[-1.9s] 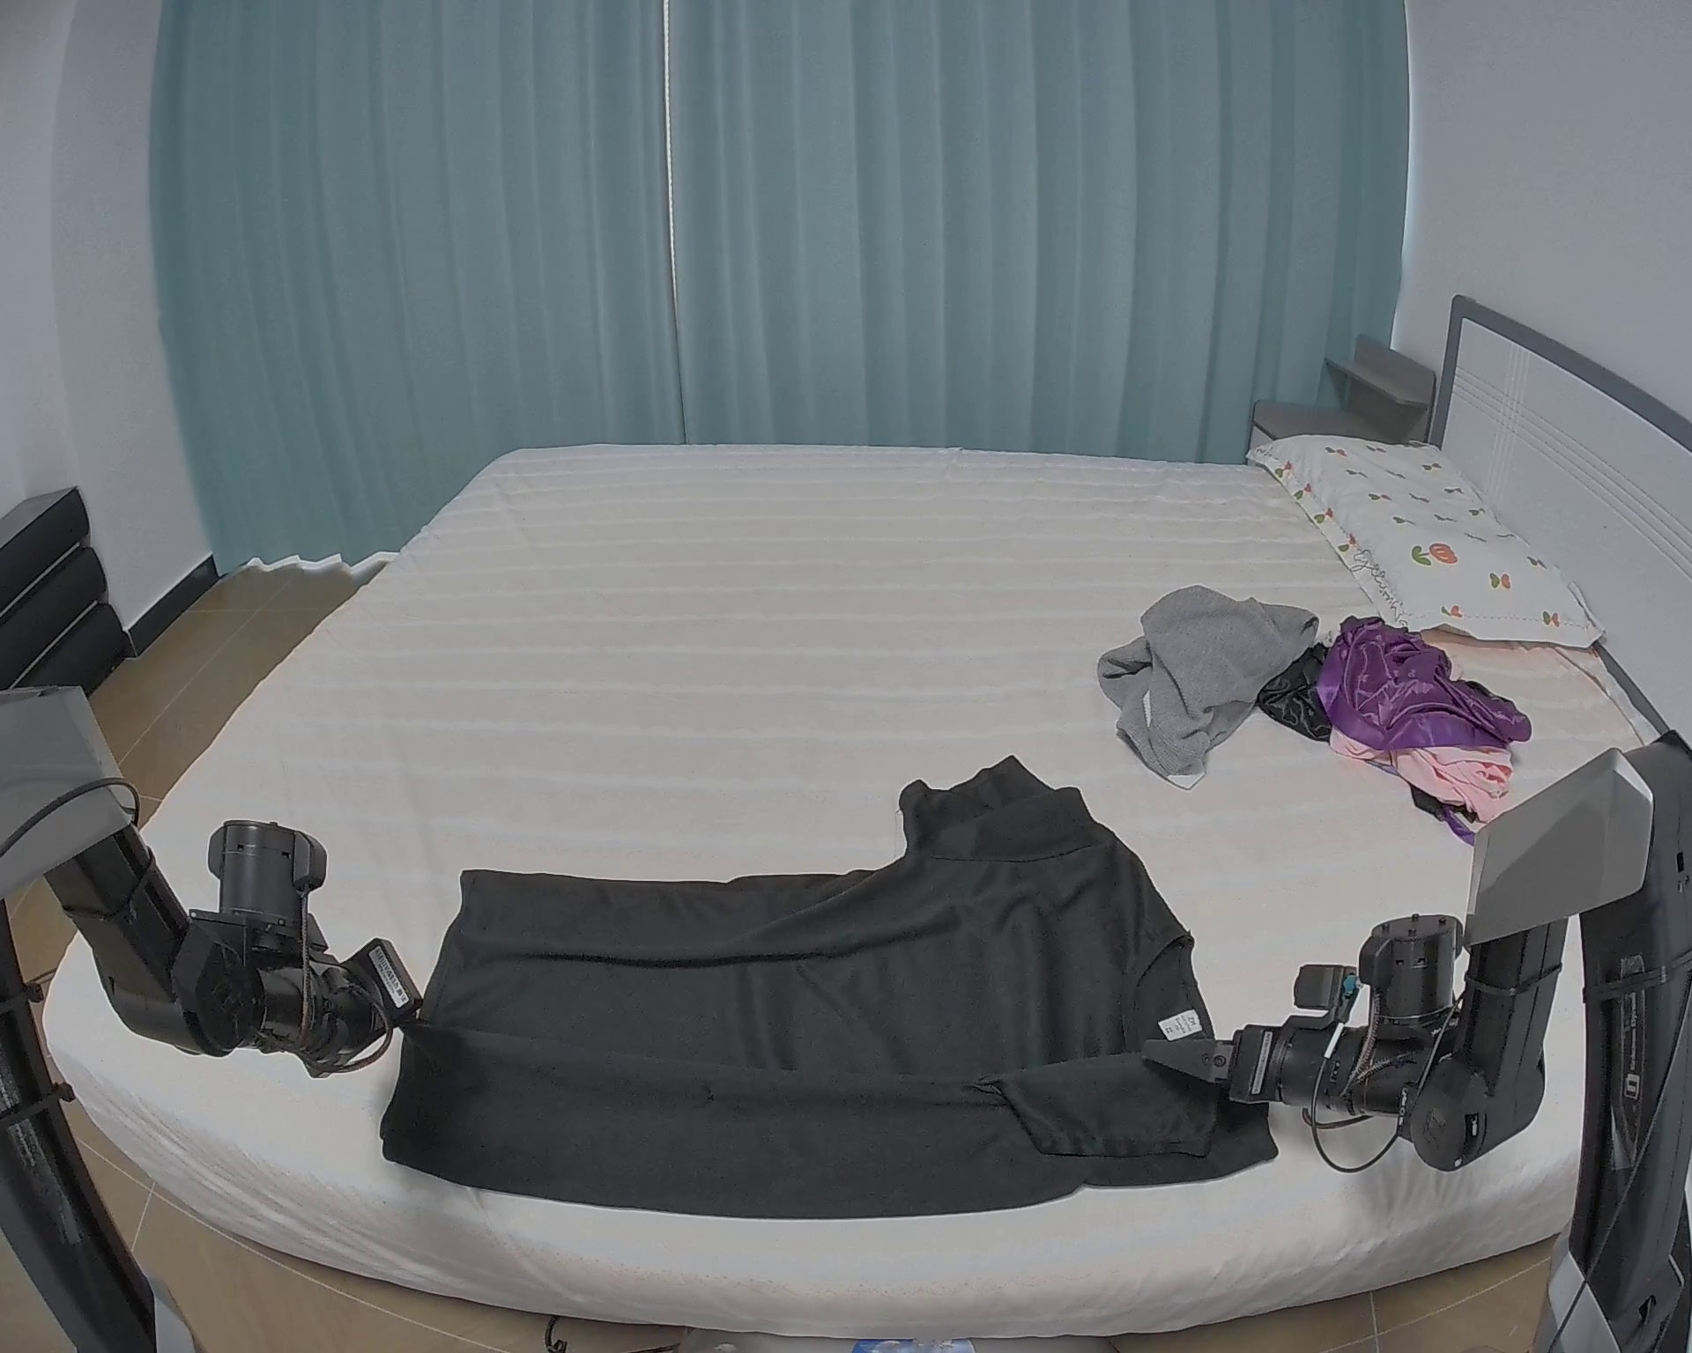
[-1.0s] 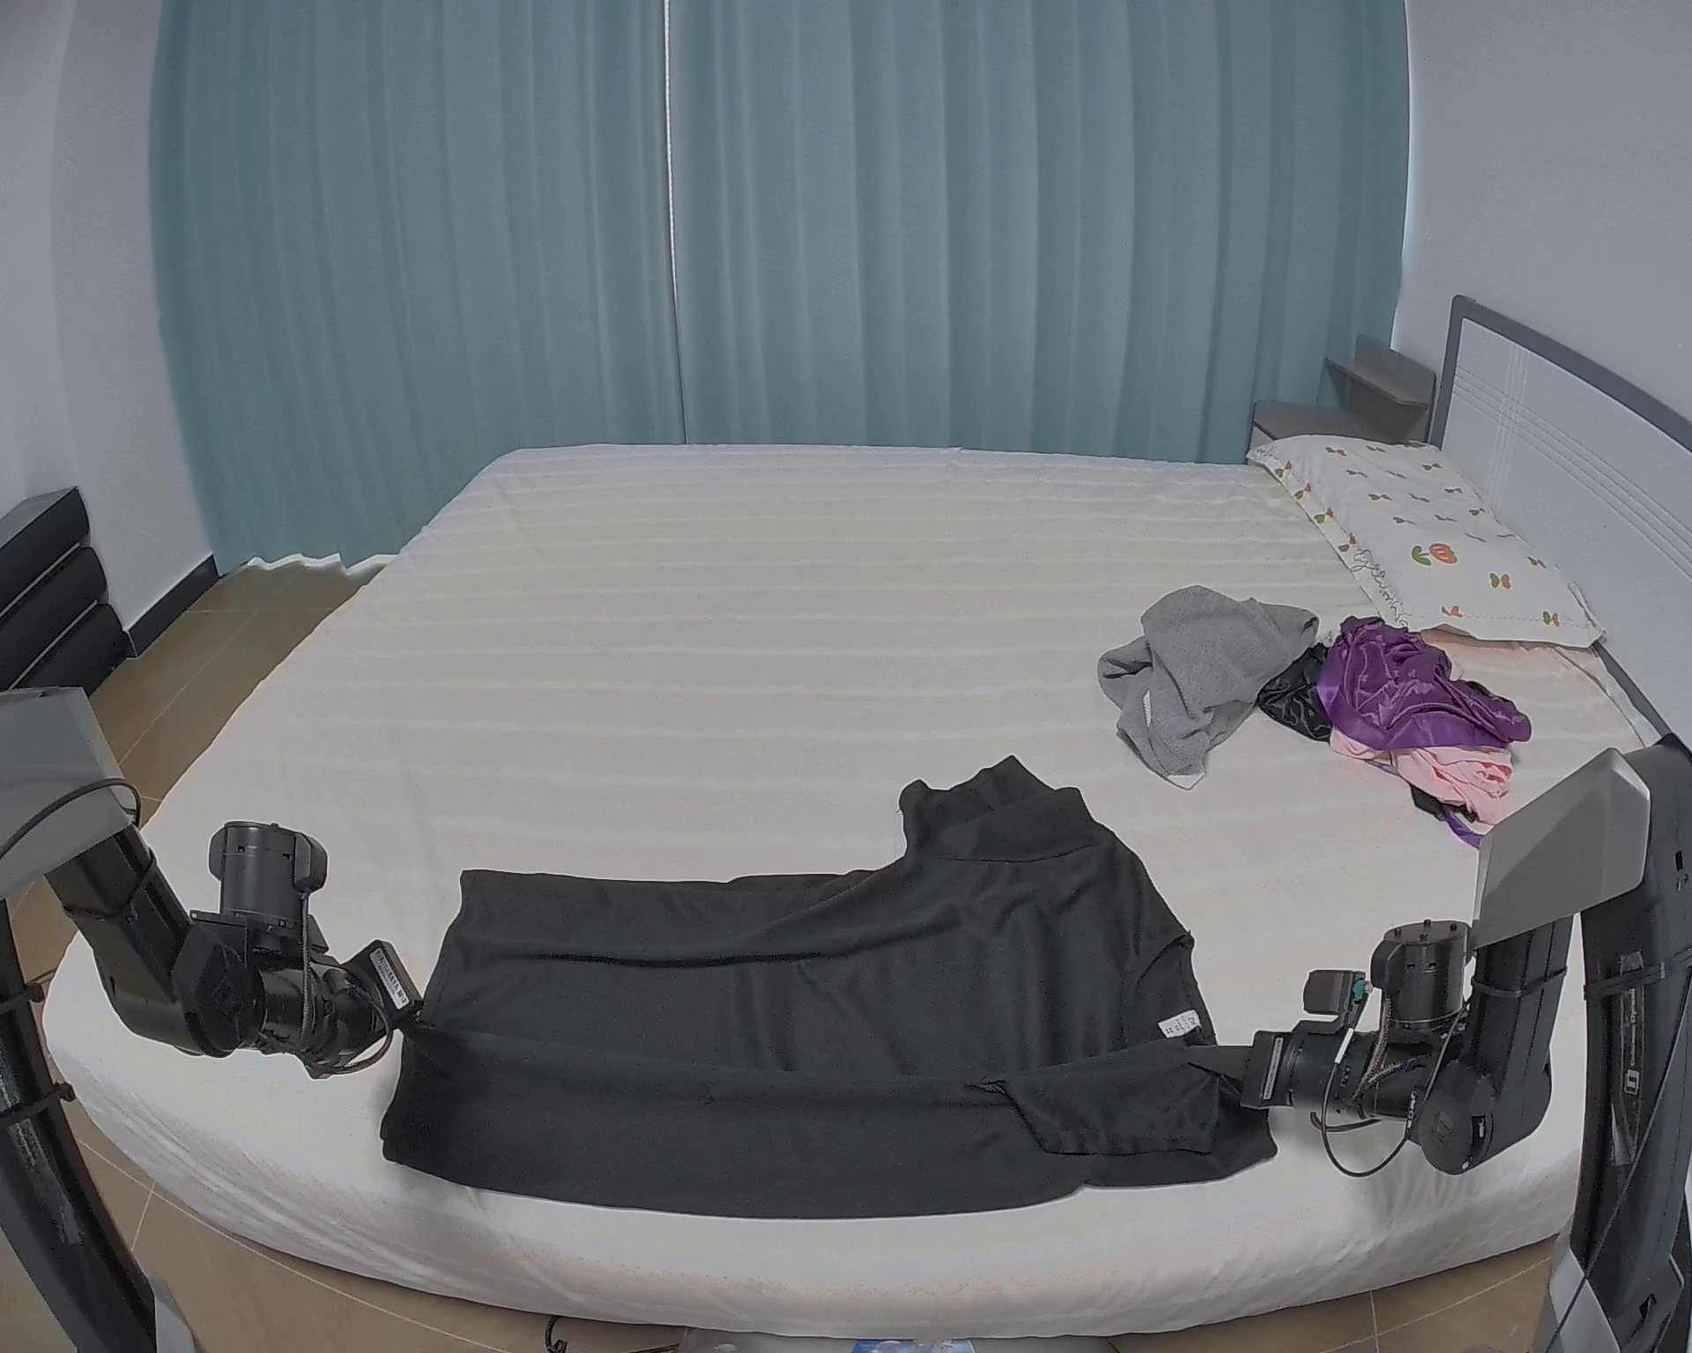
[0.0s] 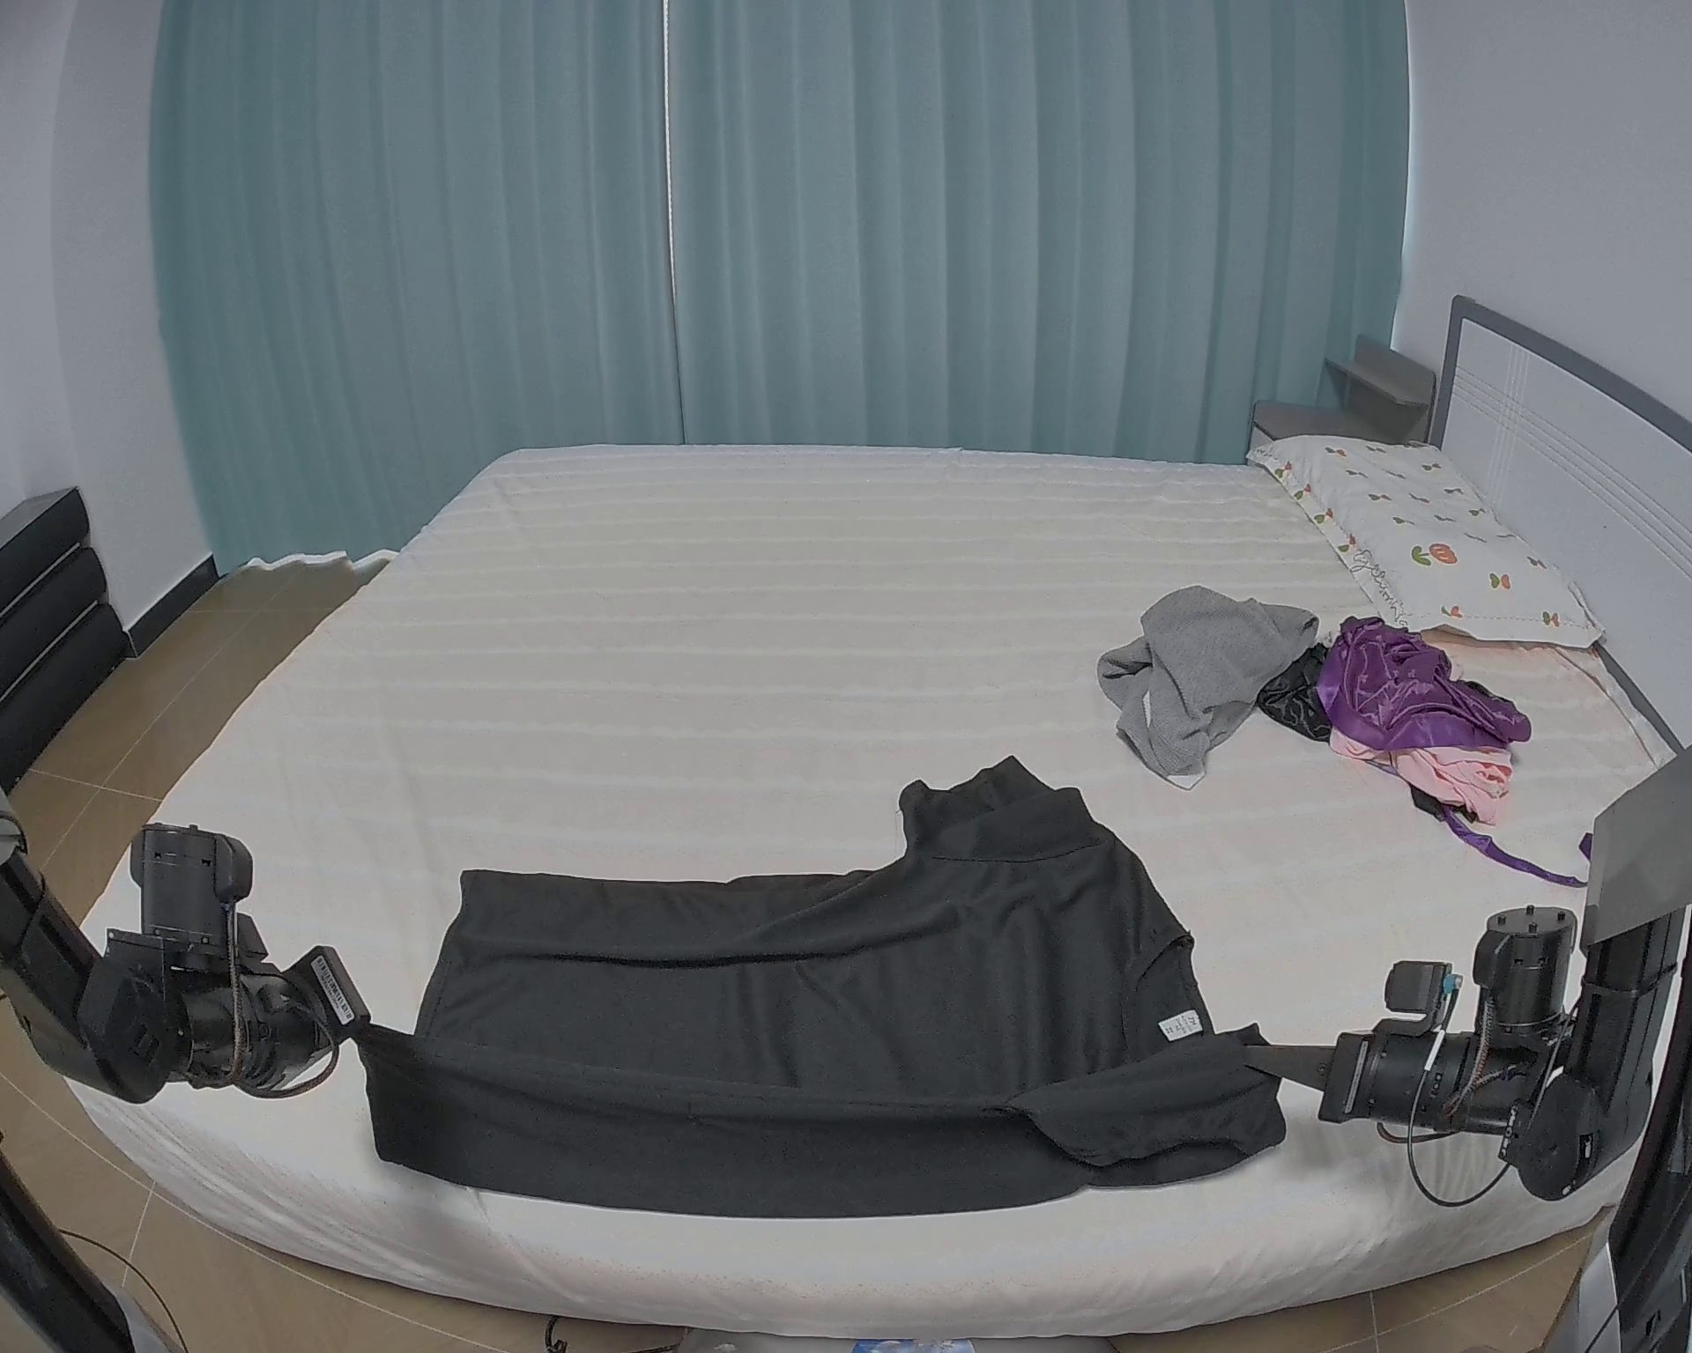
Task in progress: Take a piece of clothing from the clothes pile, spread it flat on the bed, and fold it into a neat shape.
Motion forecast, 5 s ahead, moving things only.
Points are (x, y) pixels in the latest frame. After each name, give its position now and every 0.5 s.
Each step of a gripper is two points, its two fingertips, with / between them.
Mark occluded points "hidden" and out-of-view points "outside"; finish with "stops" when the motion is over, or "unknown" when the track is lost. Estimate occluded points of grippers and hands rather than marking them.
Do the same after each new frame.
black T-shirt: (836, 1025) (833, 1028) (833, 1028) (834, 1028) (836, 1028) (836, 1028) (838, 1028) (851, 1028) (870, 1028) stops
robot's left gripper: (358, 1024)/(363, 1020) (335, 1082)/(341, 1077) (348, 1060)/(353, 1057) (379, 1058)/(384, 1054) (399, 1064)/(404, 1060) (364, 1098)/(448, 1044) (348, 1058)/(423, 990) (354, 1047)/(424, 971) (375, 978)/(447, 903) (459, 870)/(531, 803) (483, 901)/(555, 841)
robot's right gripper: (1251, 1054)/(1254, 1054) (1265, 1050)/(1268, 1050) (1250, 1038)/(1254, 1038) (1213, 1024)/(1217, 1025) (1197, 1037)/(1201, 1038) (1162, 1040)/(1227, 1049) (1182, 996)/(1241, 1027) (1184, 989)/(1242, 1020) (1183, 985)/(1242, 1016) (1176, 993)/(1235, 1024) (1176, 1006)/(1231, 1038)

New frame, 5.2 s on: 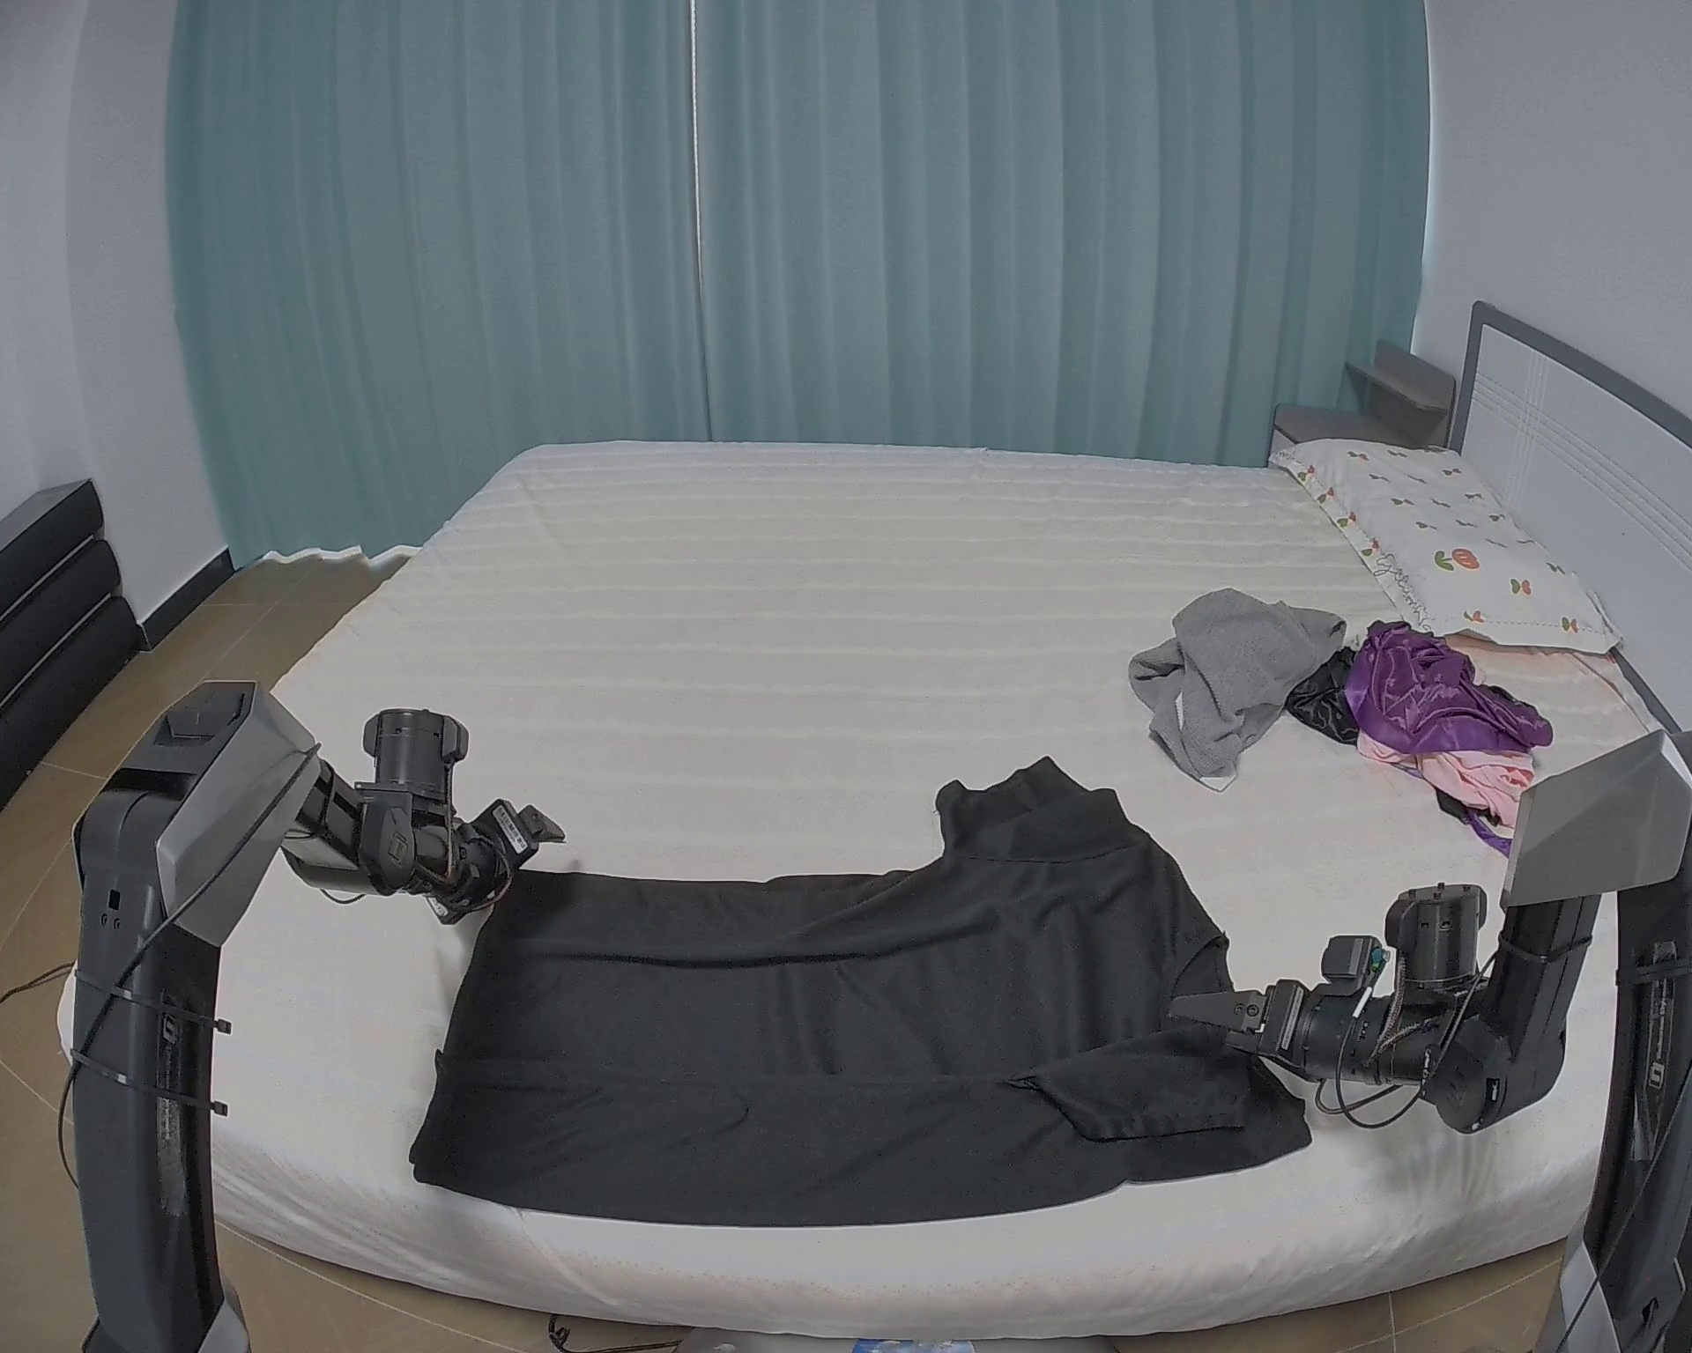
robot's left gripper: (487, 900)/(558, 840) (513, 869)/(522, 862) (500, 852)/(504, 848) (502, 863)/(506, 859) stops
robot's right gripper: (1176, 1007)/(1231, 1038) (1176, 1007)/(1231, 1039) (1176, 1004)/(1231, 1037) (1146, 921)/(1213, 957) (1081, 813)/(1158, 850) (1105, 808)/(1179, 846) (1152, 854)/(1156, 856) (1170, 882)/(1174, 885) (1119, 833)/(1196, 870) (1077, 814)/(1155, 849) (1084, 816)/(1162, 852)

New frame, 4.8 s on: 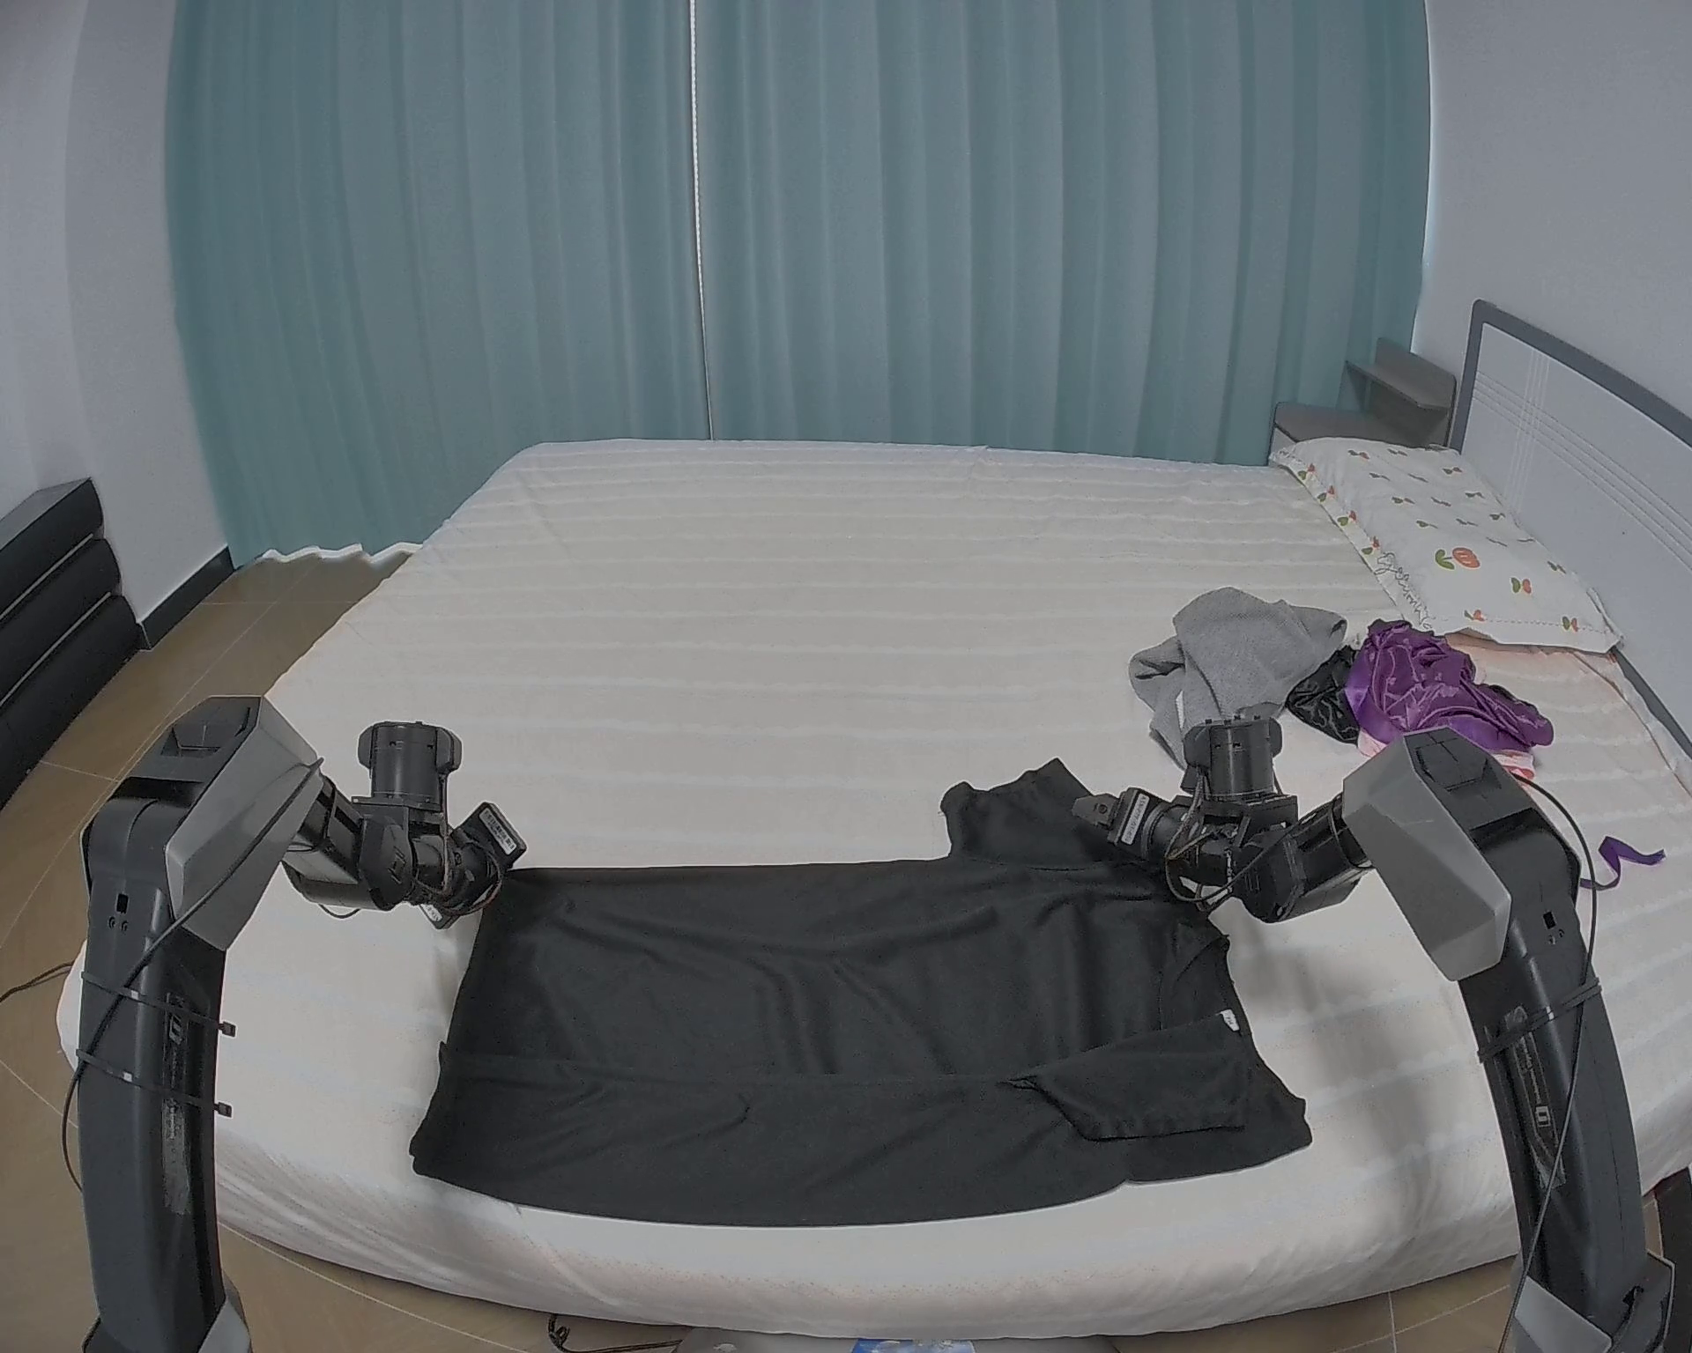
black T-shirt: (867, 1025) (867, 1025) (865, 1019) (861, 1007) (859, 1001) (858, 995) (857, 1002) (859, 1028) (861, 1054) stops
robot's left gripper: (503, 872)/(507, 868) (504, 872)/(508, 868) (499, 864)/(504, 860) (476, 819)/(481, 815) (465, 804)/(469, 800) (465, 810)/(469, 806) (460, 833)/(465, 829) (458, 871)/(463, 868) (454, 945)/(459, 942) (457, 991)/(473, 983) (419, 973)/(504, 914)
robot's right gripper: (1082, 811)/(1160, 847) (1121, 829)/(1133, 835) (1140, 805)/(1144, 807) (1172, 746)/(1176, 748) (1182, 734)/(1185, 736) (1196, 742)/(1200, 745) (1201, 788)/(1205, 791) (1229, 855)/(1232, 858) (1236, 944)/(1240, 946) (1224, 991)/(1236, 998) (1195, 907)/(1262, 959)

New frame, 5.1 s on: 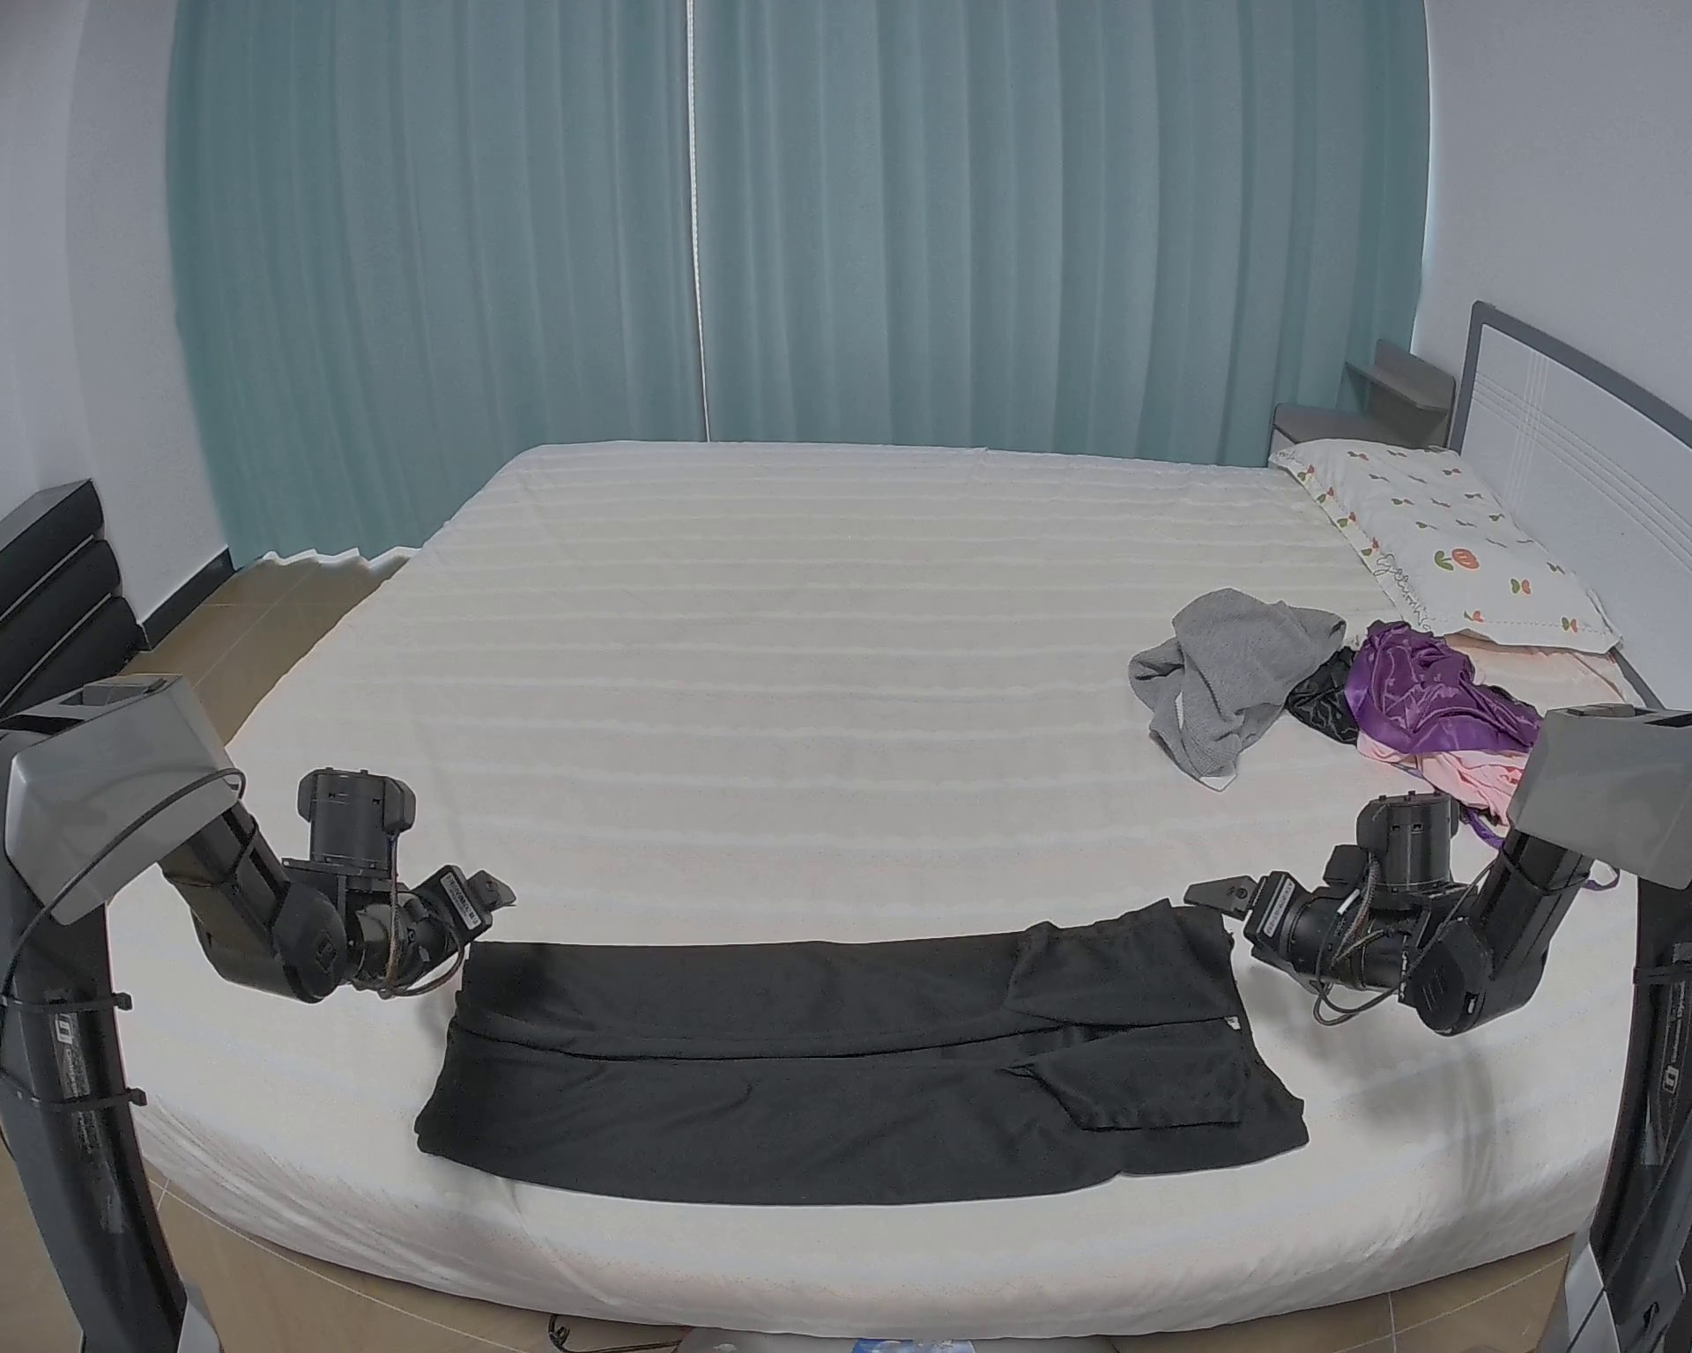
black T-shirt: (862, 1062) (862, 1062) (862, 1062) (862, 1062) (862, 1060) (864, 1047) (864, 1046) (864, 1046) (864, 1046) (866, 1027) (867, 1012)
robot's left gripper: (425, 961)/(509, 901) (459, 963)/(525, 922) (480, 928)/(485, 924) (471, 933)/(475, 930) (472, 931)/(476, 928) (473, 911)/(478, 908) (483, 899)/(487, 896) (449, 935)/(523, 876) (416, 1000)/(484, 927) (404, 1073)/(474, 999) (423, 1070)/(507, 1012)
robot's right gripper: (1194, 896)/(1259, 951) (1192, 905)/(1254, 961) (1181, 906)/(1244, 961) (1163, 895)/(1230, 947) (1204, 917)/(1209, 921) (1230, 904)/(1236, 909) (1237, 910)/(1242, 915) (1211, 870)/(1271, 932) (1227, 887)/(1290, 954) (1232, 961)/(1288, 1026) (1215, 1006)/(1272, 1067)

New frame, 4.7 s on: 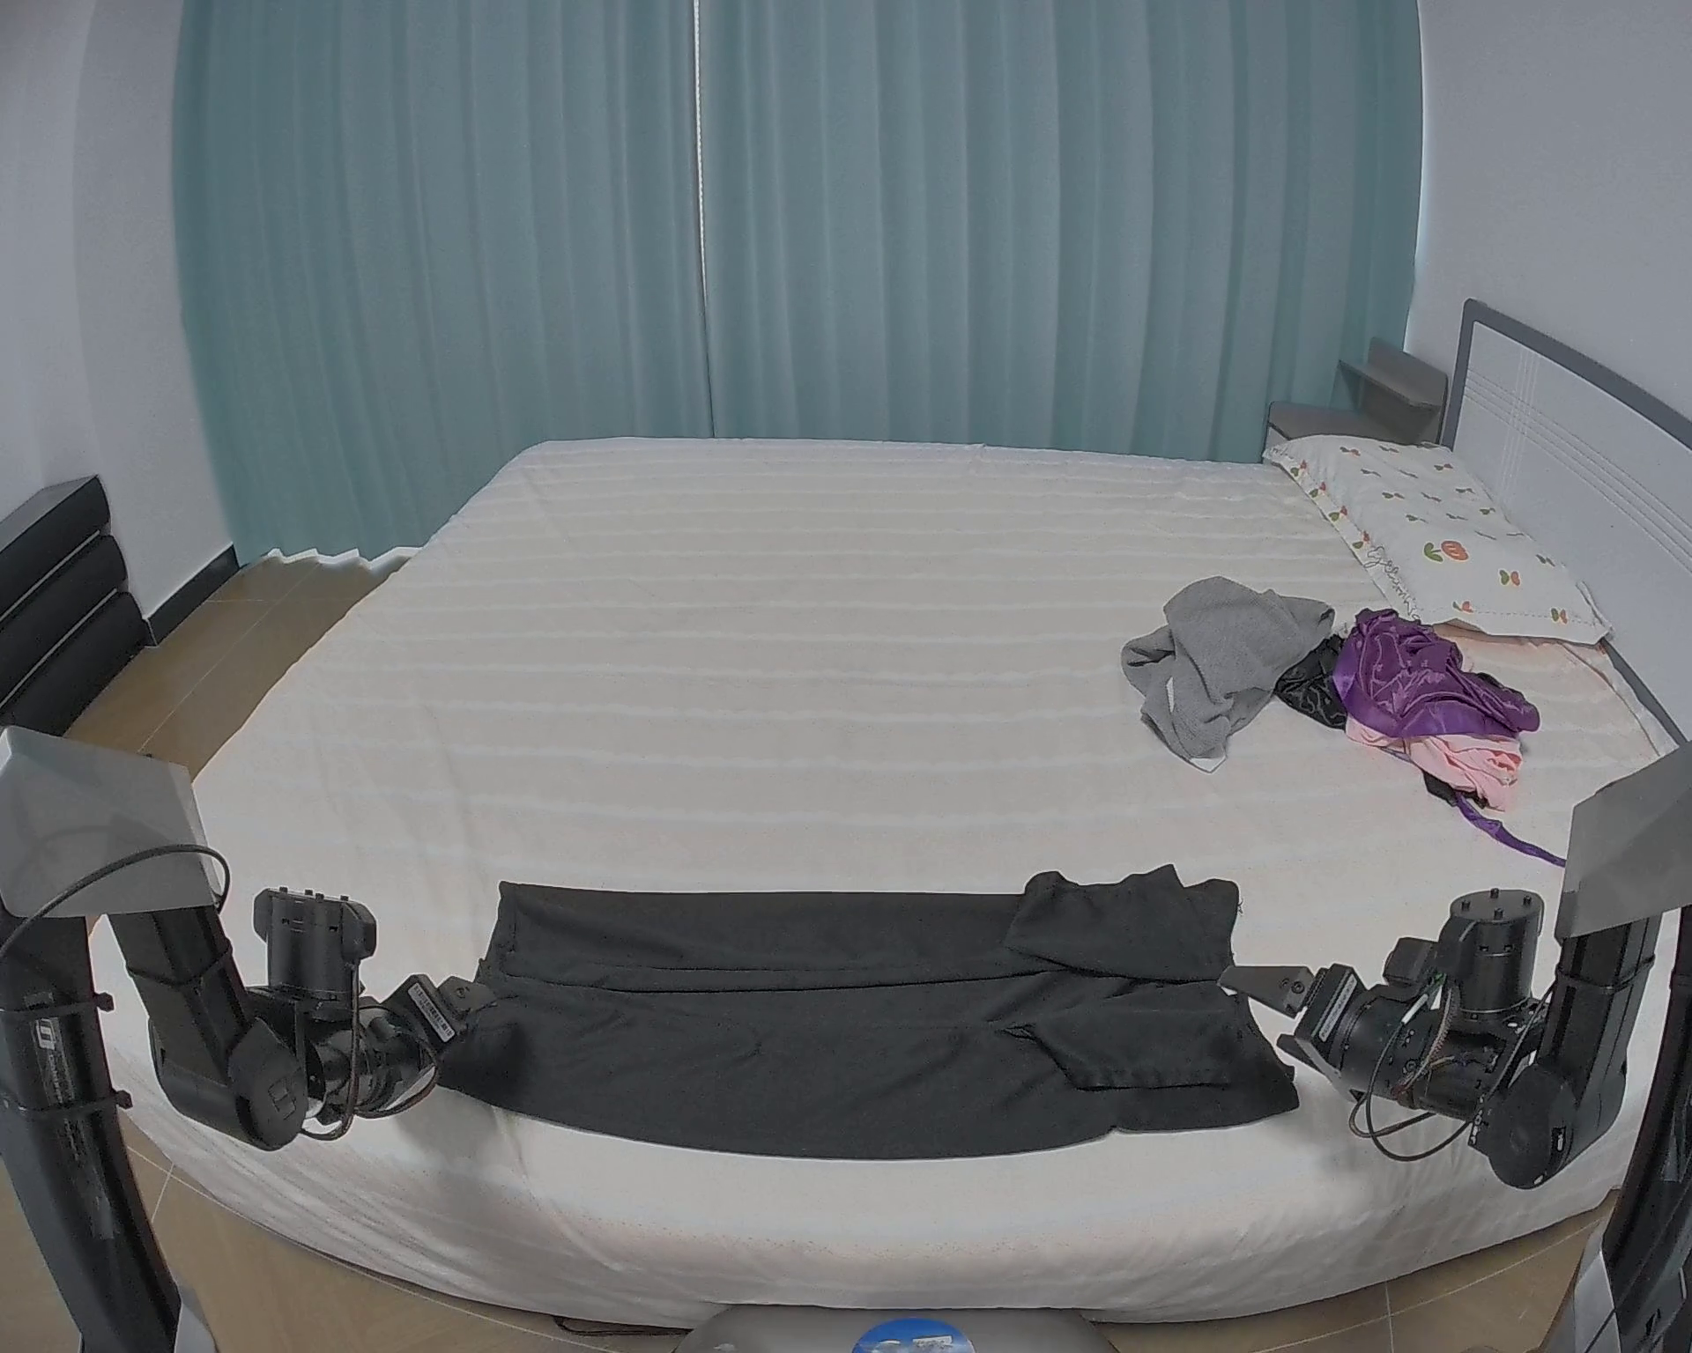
black T-shirt: (867, 1015) (867, 1010) (867, 1009) (867, 1009) (867, 1011) (866, 1017) (863, 1028) (860, 1039) stops
robot's left gripper: (409, 1067)/(486, 999) (426, 1063)/(496, 1016) (450, 1056)/(455, 1052) (450, 1059)/(455, 1056) (449, 1060)/(454, 1057) (431, 1058)/(436, 1055) (408, 1073)/(413, 1071) (399, 1095)/(405, 1093) (372, 1122)/(459, 1092) (383, 1063)/(476, 1015) (448, 1027)/(543, 986)
robot's right gripper: (1228, 978)/(1283, 1040) (1214, 1013)/(1272, 1073) (1211, 1055)/(1283, 1108) (1198, 1055)/(1277, 1104) (1236, 1069)/(1241, 1072) (1253, 1058)/(1258, 1062) (1272, 1054)/(1277, 1058) (1268, 1099)/(1274, 1102) (1224, 1091)/(1306, 1128) (1265, 1004)/(1333, 1054) (1265, 1009)/(1329, 1060)

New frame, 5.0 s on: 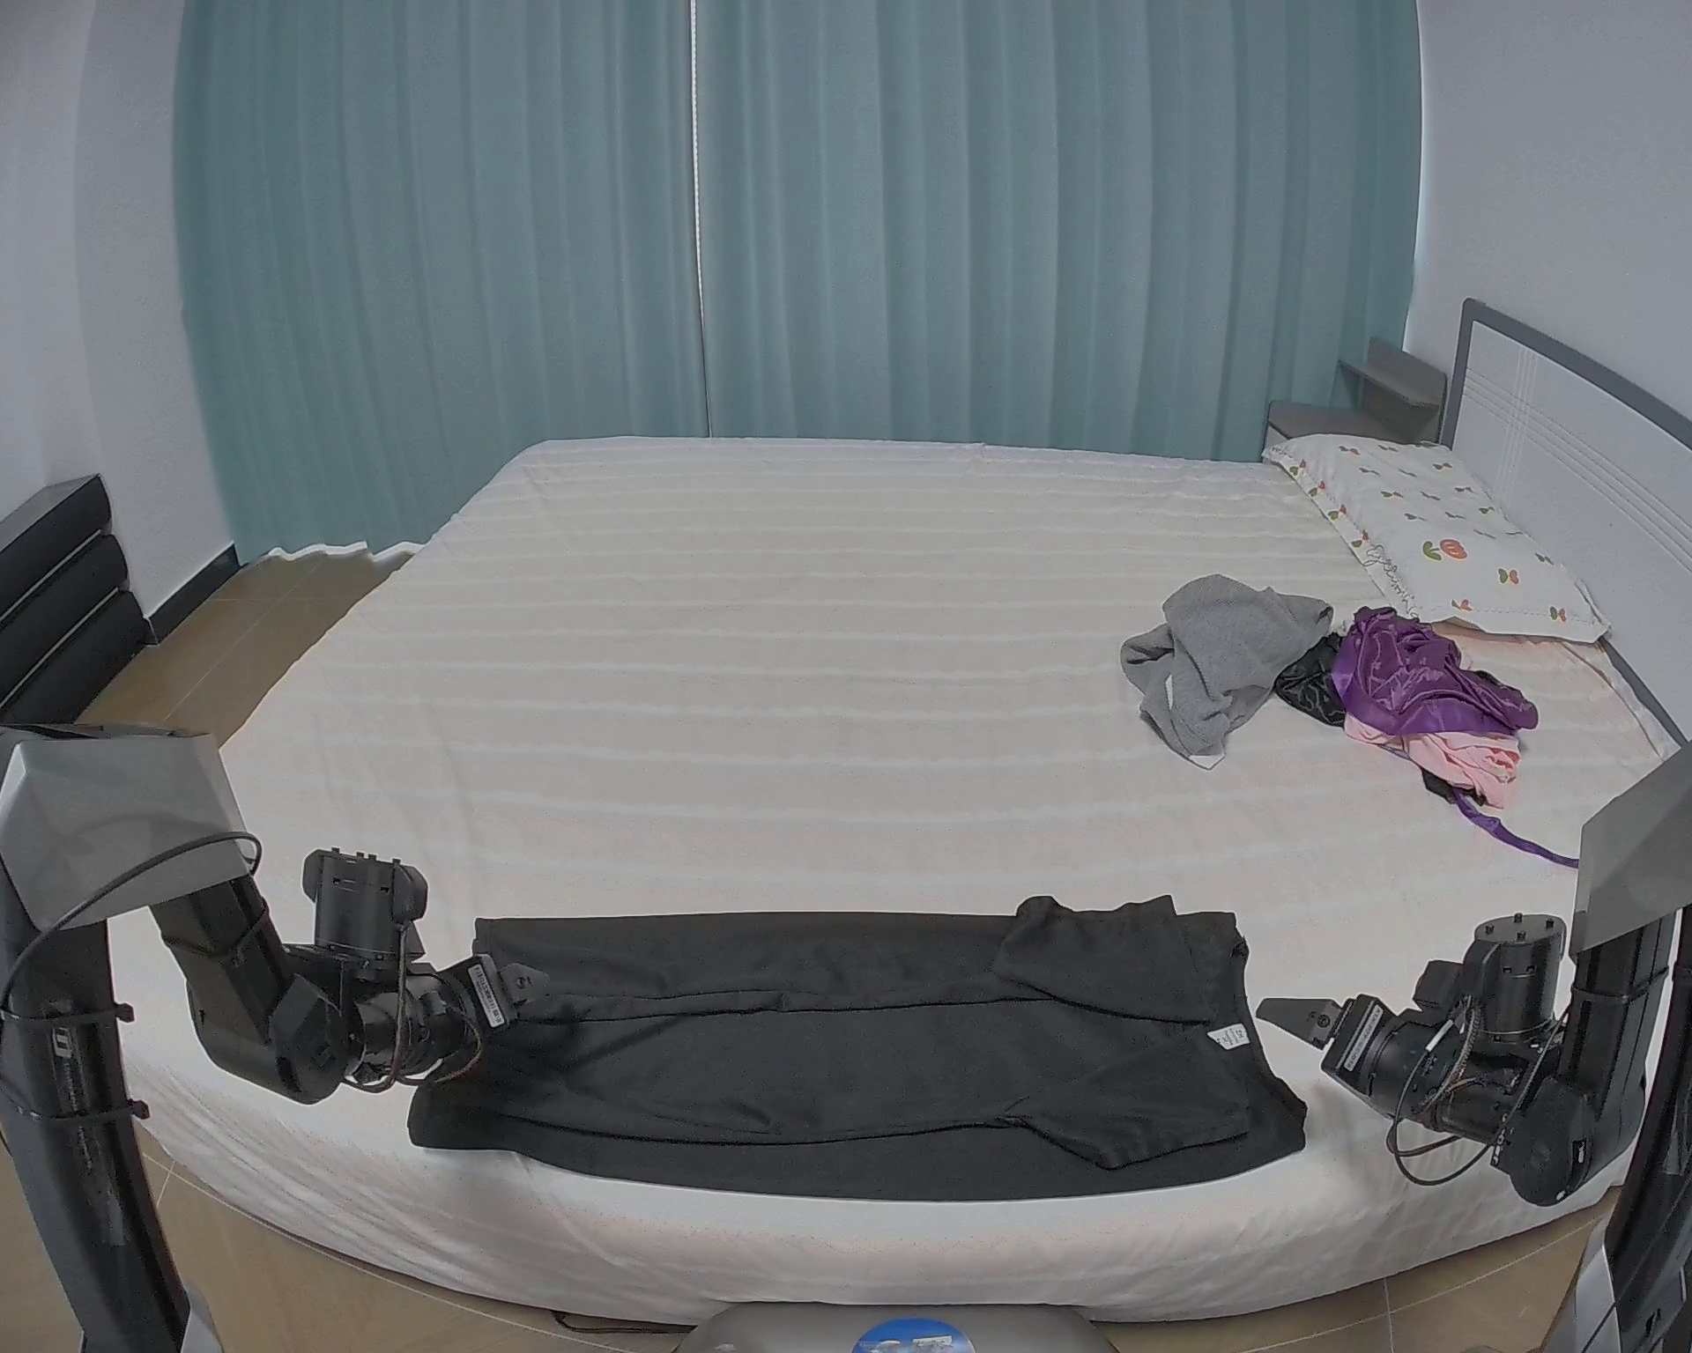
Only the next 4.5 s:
robot's left gripper: (448, 1027)/(543, 986) (474, 1033)/(484, 1029) (462, 1012)/(468, 1009) (464, 1012)/(470, 1009) (467, 1017)/(472, 1014) (463, 1007)/(468, 1004) (460, 993)/(465, 989) (452, 992)/(457, 988) (449, 1006)/(469, 991) (423, 991)/(498, 924)
robot's right gripper: (1265, 1009)/(1329, 1060) (1255, 1023)/(1321, 1071) (1190, 1018)/(1259, 1045) (1172, 1025)/(1237, 1046) (1199, 1037)/(1203, 1038) (1240, 1012)/(1243, 1014) (1246, 996)/(1249, 998) (1225, 1009)/(1229, 1011) (1211, 1007)/(1237, 1019) (1204, 964)/(1264, 1001)

